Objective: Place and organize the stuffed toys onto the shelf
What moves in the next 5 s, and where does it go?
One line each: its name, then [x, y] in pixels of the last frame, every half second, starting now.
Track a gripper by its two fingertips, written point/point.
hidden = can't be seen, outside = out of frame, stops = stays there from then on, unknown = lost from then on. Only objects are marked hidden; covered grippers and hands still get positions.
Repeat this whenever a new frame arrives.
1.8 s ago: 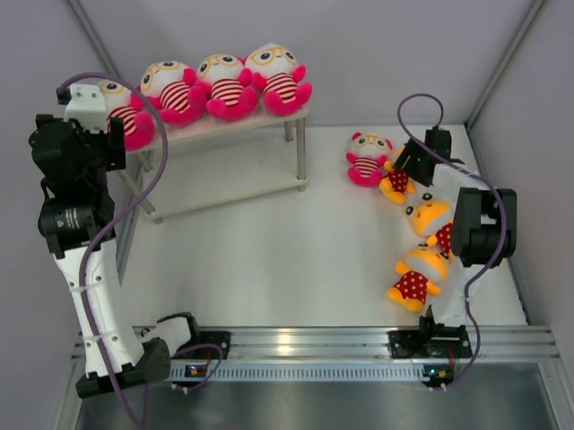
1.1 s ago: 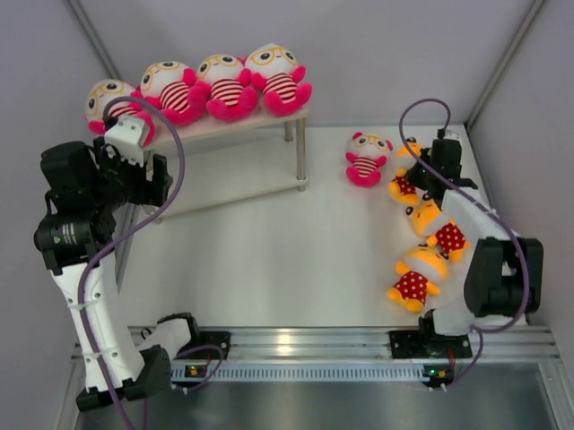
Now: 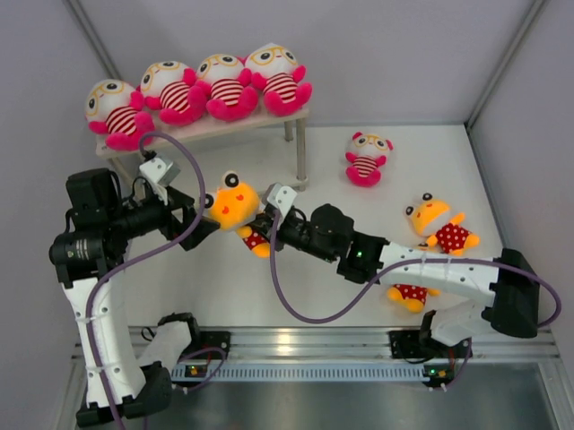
yellow plush in red dotted dress: [239, 211] [228, 216] [222, 211] [220, 205] [220, 201] [220, 202] [219, 201] [227, 193] [244, 178] [250, 156] [256, 155]
robot's left gripper: [195, 200]/[219, 222] [206, 209]/[207, 209] [202, 204]/[202, 204] [201, 200]/[201, 200] [201, 199]/[201, 199] [200, 197]/[200, 197] [201, 197]/[201, 197] [182, 193]/[204, 204] [159, 194]/[190, 208] [159, 198]/[190, 212] [160, 199]/[190, 214]
robot's right gripper: [246, 220]/[247, 219] [231, 228]/[232, 227] [258, 249]/[272, 216] [241, 262]/[242, 243] [232, 233]/[233, 222] [240, 239]/[241, 224] [234, 223]/[235, 215] [245, 219]/[245, 218] [258, 196]/[258, 195] [271, 175]/[270, 174] [272, 192]/[268, 171]

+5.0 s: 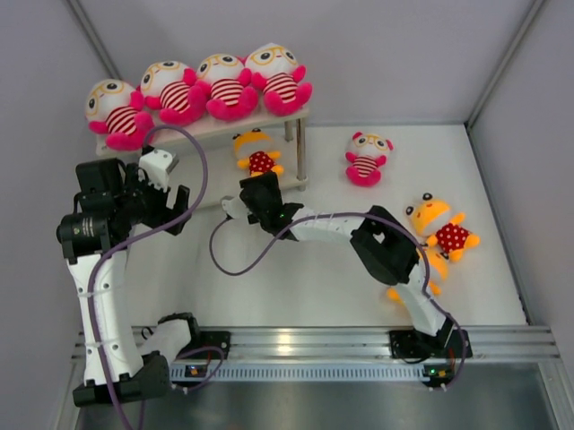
yellow plush in red dotted dress: [419, 276] [419, 276] [418, 276] [409, 274] [349, 259] [294, 247] [290, 248] [269, 241] [194, 190] [178, 183] [174, 181]
robot's left gripper: [160, 199]/[190, 214] [160, 200]/[191, 215] [167, 198]/[197, 217] [171, 198]/[200, 220] [168, 198]/[197, 219] [163, 199]/[194, 219] [161, 199]/[192, 219] [147, 200]/[180, 217] [102, 208]/[146, 220] stops
robot's right gripper: [273, 196]/[268, 173] [276, 229]/[287, 195] [386, 246]/[422, 250] [405, 259]/[431, 274] [306, 232]/[330, 228] [280, 250]/[307, 232] [292, 272]/[317, 258] [287, 261]/[288, 260] [205, 215]/[206, 215] [184, 205]/[185, 205] [180, 204]/[186, 202]

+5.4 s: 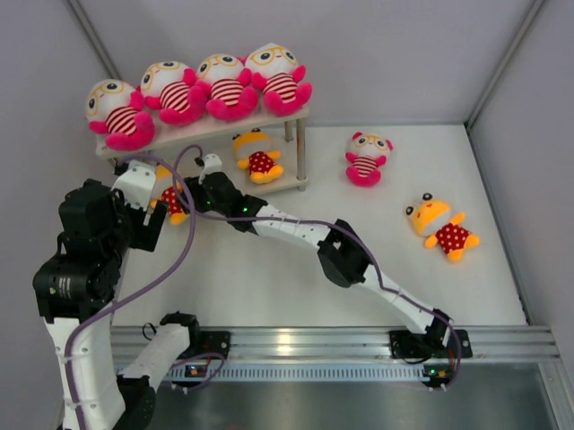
yellow plush in red dotted dress: [167, 190] [170, 204] [177, 202] [179, 199] [178, 196] [180, 194] [181, 190] [191, 182] [176, 179] stops
robot's left gripper: [106, 210]/[149, 222] [107, 211]/[150, 223] [136, 231]/[169, 249] [164, 239]/[183, 265] [173, 219]/[187, 247] [181, 234]/[181, 234] [171, 227]/[171, 227] [186, 215]/[186, 215] [164, 208]/[164, 208] stops
robot's right gripper: [179, 201]/[194, 197] [180, 200]/[198, 195] [186, 202]/[187, 202] [190, 199]/[190, 199] [189, 195]/[189, 195] [188, 197]/[189, 197] [187, 195]/[197, 198] [212, 197]/[229, 200] [238, 203]/[255, 203] [334, 203]/[353, 208] [460, 231]/[472, 251]

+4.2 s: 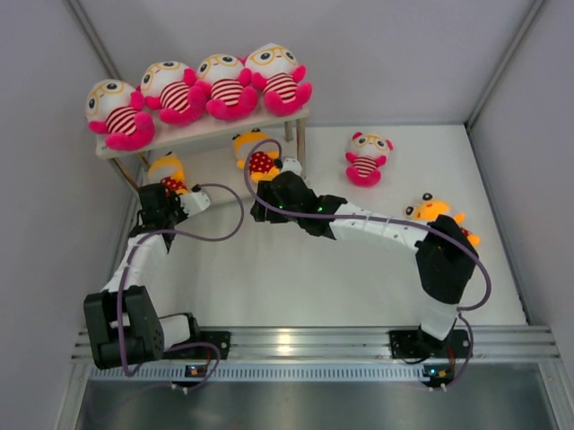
yellow plush in red dotted dress: [440, 227] [440, 225] [440, 224] [439, 223] [431, 213] [418, 204] [356, 195] [259, 185] [223, 163] [214, 160] [210, 164]
robot's left gripper: [164, 209]/[164, 209] [167, 208]/[167, 208] [162, 201]/[168, 211] [158, 193]/[172, 212] [163, 196]/[178, 215] [168, 201]/[184, 220] [165, 207]/[186, 221] [141, 230]/[167, 239] [134, 237]/[160, 243] stops
robot's right gripper: [253, 210]/[271, 210] [382, 203]/[401, 213] [468, 236]/[478, 257] [458, 231]/[470, 252] [446, 220]/[456, 235] [437, 222]/[437, 223] [382, 212]/[382, 213] [270, 193]/[271, 194] [237, 177]/[237, 178] [230, 177]/[230, 178] [222, 176]/[225, 192]

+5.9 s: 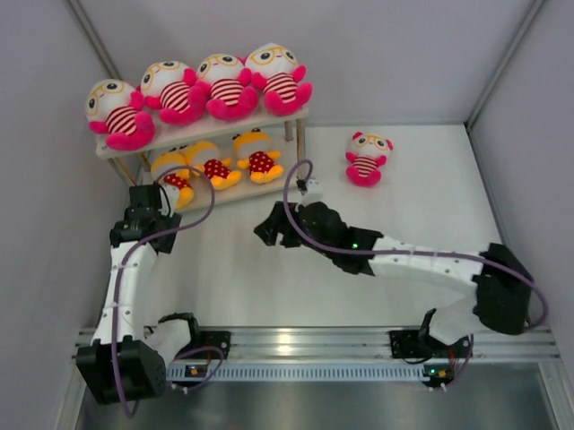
pink striped plush with glasses: [368, 159] [368, 159] [367, 159] [366, 159] [368, 113] [336, 29] [281, 20] [302, 12] [324, 4] [332, 35] [322, 57]
robot's right gripper: [257, 227]/[278, 226] [378, 183]/[402, 193] [368, 177]/[382, 194] [365, 169]/[373, 180] [371, 144]/[372, 145] [354, 22]/[356, 22] [270, 63]/[271, 63] [265, 59]/[266, 59] [303, 34]/[304, 35] [342, 52]/[344, 53] [332, 72]/[333, 72]

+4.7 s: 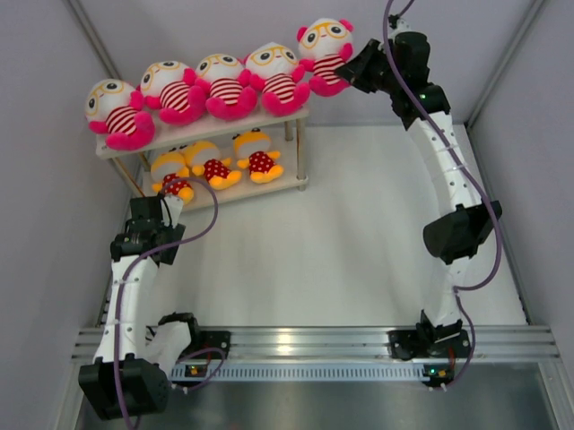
pink striped plush with glasses: [326, 56] [319, 57] [311, 58] [304, 58] [303, 58] [301, 57] [299, 58] [297, 58] [293, 58] [291, 60] [290, 62]
pink striped plush with glasses: [277, 80] [272, 80] [266, 80] [261, 80] [260, 80] [258, 79] [255, 79] [253, 80] [249, 80] stops
pink striped plush with glasses: [225, 87] [221, 87] [216, 88] [212, 88] [212, 88] [210, 88] [207, 88] [205, 89] [201, 90] stops
pink striped plush with glasses: [173, 92] [169, 94] [166, 95] [162, 96] [161, 96] [160, 96] [157, 97] [155, 98] [151, 98] stops
pink striped plush with glasses: [119, 115] [118, 115] [116, 116] [115, 117] [114, 117] [113, 117] [111, 118] [109, 118] [106, 118] stops
robot's left gripper: [137, 247]/[164, 255] [138, 247]/[164, 255] [138, 247]/[164, 255] [138, 247]/[164, 255] [162, 226]/[187, 237] [96, 173]/[137, 178] [93, 159]/[124, 165] [101, 154]/[119, 160] [98, 152]/[112, 158] [93, 151]/[108, 157] [86, 150]/[106, 158]
robot's right gripper: [337, 72]/[338, 73] [328, 73]/[329, 74] [316, 77]/[317, 77] [312, 75]/[313, 76] [312, 75]/[313, 75] [311, 74]/[312, 75] [307, 75]/[308, 75] [306, 75]/[307, 76] [302, 75]/[303, 76] [300, 78]/[301, 79] [297, 77]/[303, 81]

